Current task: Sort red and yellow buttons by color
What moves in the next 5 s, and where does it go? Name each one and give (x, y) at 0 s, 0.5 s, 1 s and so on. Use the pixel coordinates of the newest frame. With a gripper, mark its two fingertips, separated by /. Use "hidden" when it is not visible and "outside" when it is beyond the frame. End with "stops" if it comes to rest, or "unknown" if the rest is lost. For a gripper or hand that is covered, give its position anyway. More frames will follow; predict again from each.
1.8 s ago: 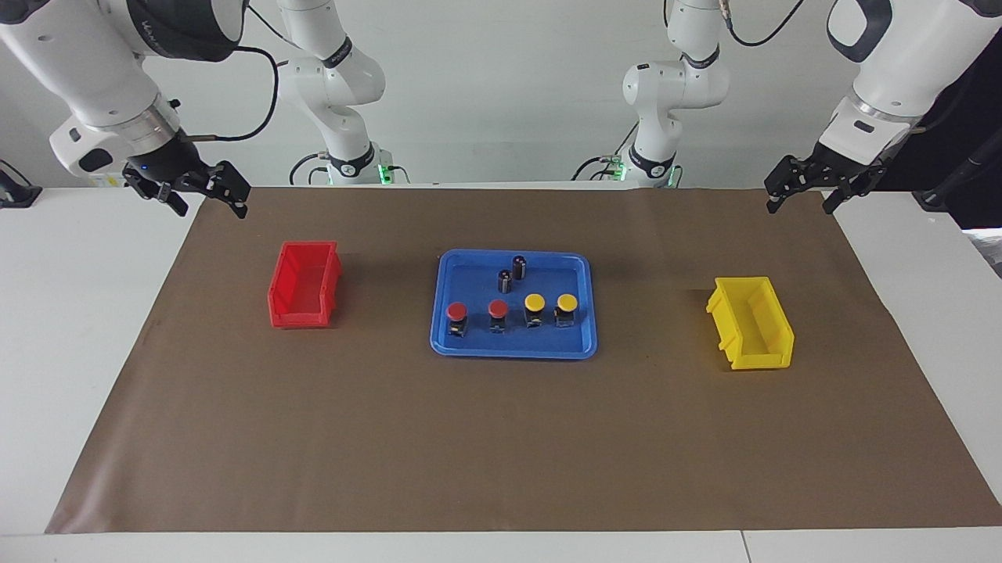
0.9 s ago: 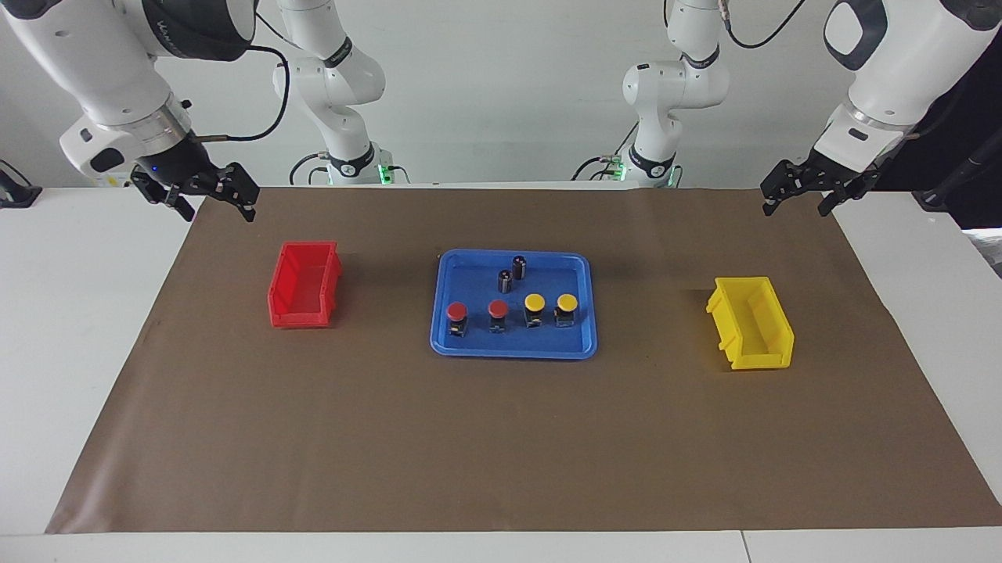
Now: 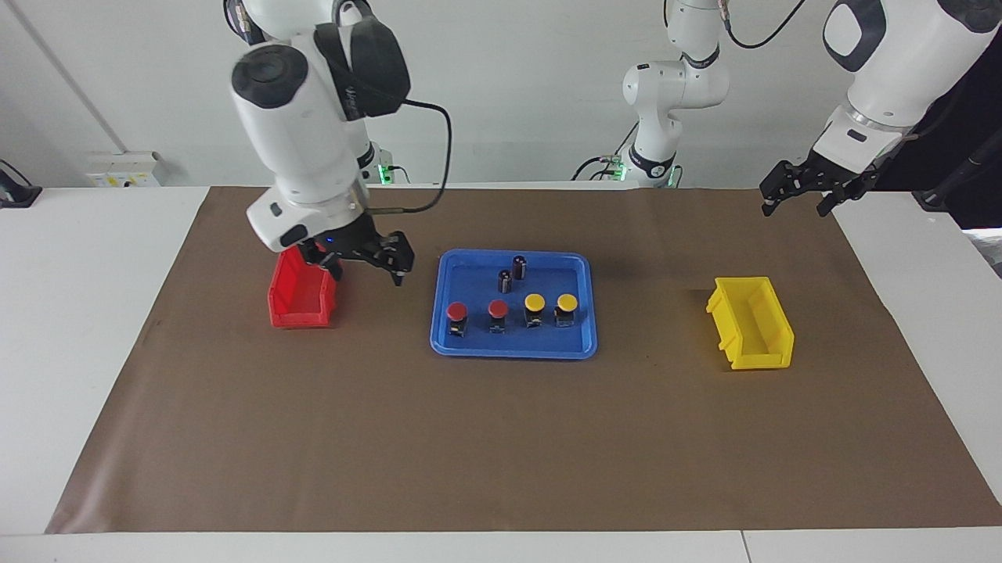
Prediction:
red button: (457, 319) (457, 319) (457, 319) (457, 319) (457, 319) (446, 315) (392, 295) (334, 268) (313, 248) (296, 250) (301, 257)
yellow button: (567, 310) (567, 310) (567, 310) (567, 310) (567, 310) (567, 310) (567, 310) (567, 310) (567, 310) (567, 310) (655, 301)
robot's left gripper: (770, 212)/(821, 212) (769, 212)/(819, 212) (767, 212)/(818, 212) (766, 212)/(816, 212) (765, 217)/(815, 216) (662, 245)/(708, 240) (575, 291)/(616, 284) (561, 306)/(594, 300) (554, 306)/(586, 301) (558, 306)/(576, 302) (603, 289)/(622, 284)
robot's right gripper: (342, 278)/(397, 282) (404, 307)/(452, 309) (431, 312)/(476, 311) (438, 314)/(476, 314) (442, 318)/(472, 317) (447, 316)/(471, 316) (431, 319)/(449, 319) (327, 266)/(346, 265) (305, 245)/(323, 243) (288, 249)/(306, 247) (295, 259)/(312, 256)

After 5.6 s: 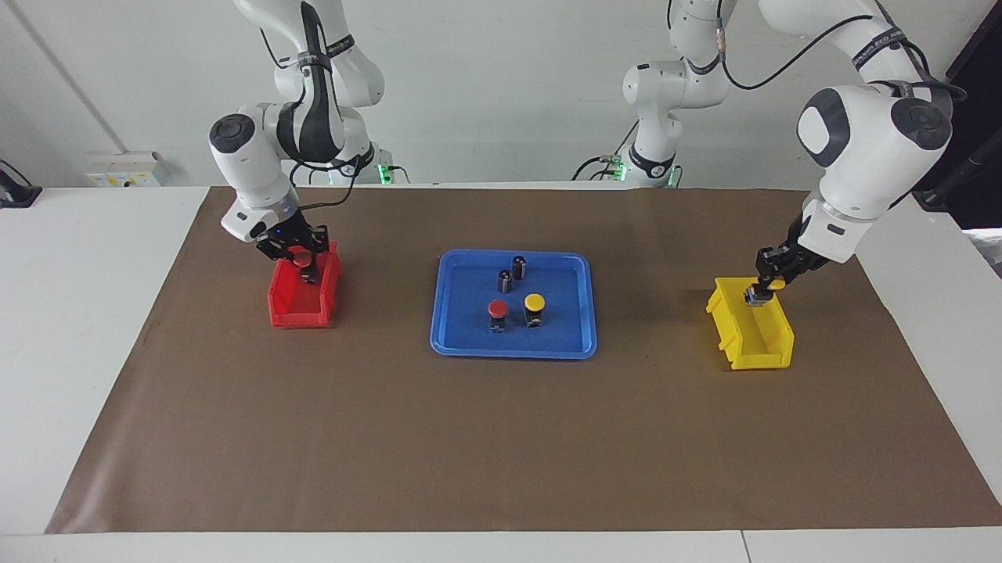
yellow button: (764, 291) (759, 288) (753, 298) (750, 302) stops
robot's left gripper: (765, 284)/(785, 281) (760, 281)/(779, 278) (752, 296)/(770, 292) (748, 300)/(765, 296) (742, 299)/(759, 296) (745, 297)/(787, 290) (771, 275)/(819, 270) (772, 220)/(826, 218) (764, 208)/(819, 208) stops
robot's right gripper: (298, 266)/(315, 264) (295, 267)/(319, 263) (291, 268)/(316, 265) (277, 261)/(305, 256) (373, 279)/(410, 278) (472, 321)/(505, 322) (479, 326)/(511, 327) (479, 319)/(510, 320) (477, 318)/(508, 318) (481, 314)/(509, 315) (487, 316)/(506, 316)

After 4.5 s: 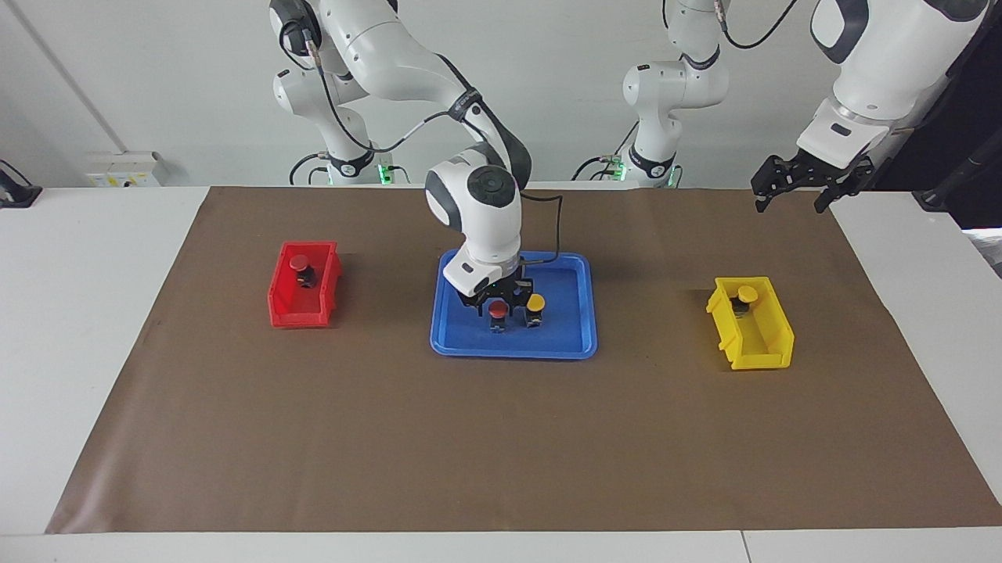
red button: (498, 316) (489, 319) (427, 310) (333, 294) (287, 287) (295, 288) (300, 290) stops
yellow button: (534, 310) (534, 310) (534, 310) (534, 310) (534, 310) (534, 310) (536, 308) (559, 298) (719, 316) (773, 322) (777, 326)
robot's left gripper: (764, 208)/(818, 208) (764, 208)/(819, 208) (717, 228)/(769, 226) (569, 256)/(614, 248) (525, 293)/(564, 282) (521, 310)/(557, 298) (525, 307)/(542, 301) (546, 296)/(564, 289) (719, 309)/(740, 304) (791, 312)/(812, 310) (768, 318)/(789, 316)
robot's right gripper: (481, 314)/(509, 315) (486, 316)/(505, 316) (376, 299)/(398, 298) (267, 276)/(288, 273) (273, 284)/(293, 282) (284, 285)/(303, 282) (289, 289)/(307, 286) (292, 292)/(311, 289) (289, 291)/(313, 288) (254, 280)/(295, 274) (201, 227)/(257, 221)

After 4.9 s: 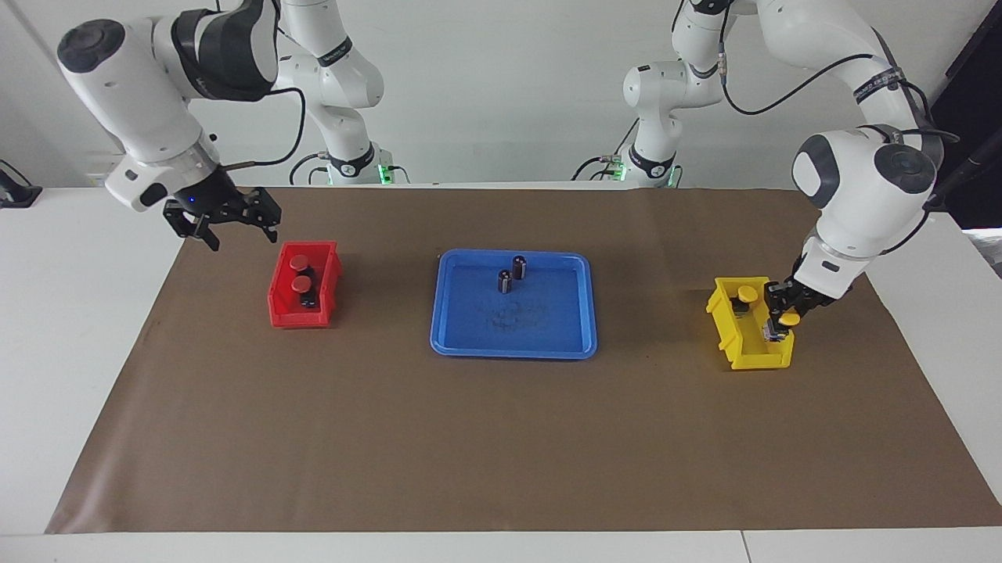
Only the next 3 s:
yellow button: (781, 325) (766, 328) (757, 334) stops
robot's left gripper: (775, 318)/(796, 315) (759, 320)/(779, 318) (749, 329)/(768, 327) (749, 333)/(769, 331) (753, 334)/(781, 330) (765, 315)/(805, 310) (770, 251)/(821, 248)
robot's right gripper: (217, 247)/(271, 239) (182, 208)/(241, 204) stops

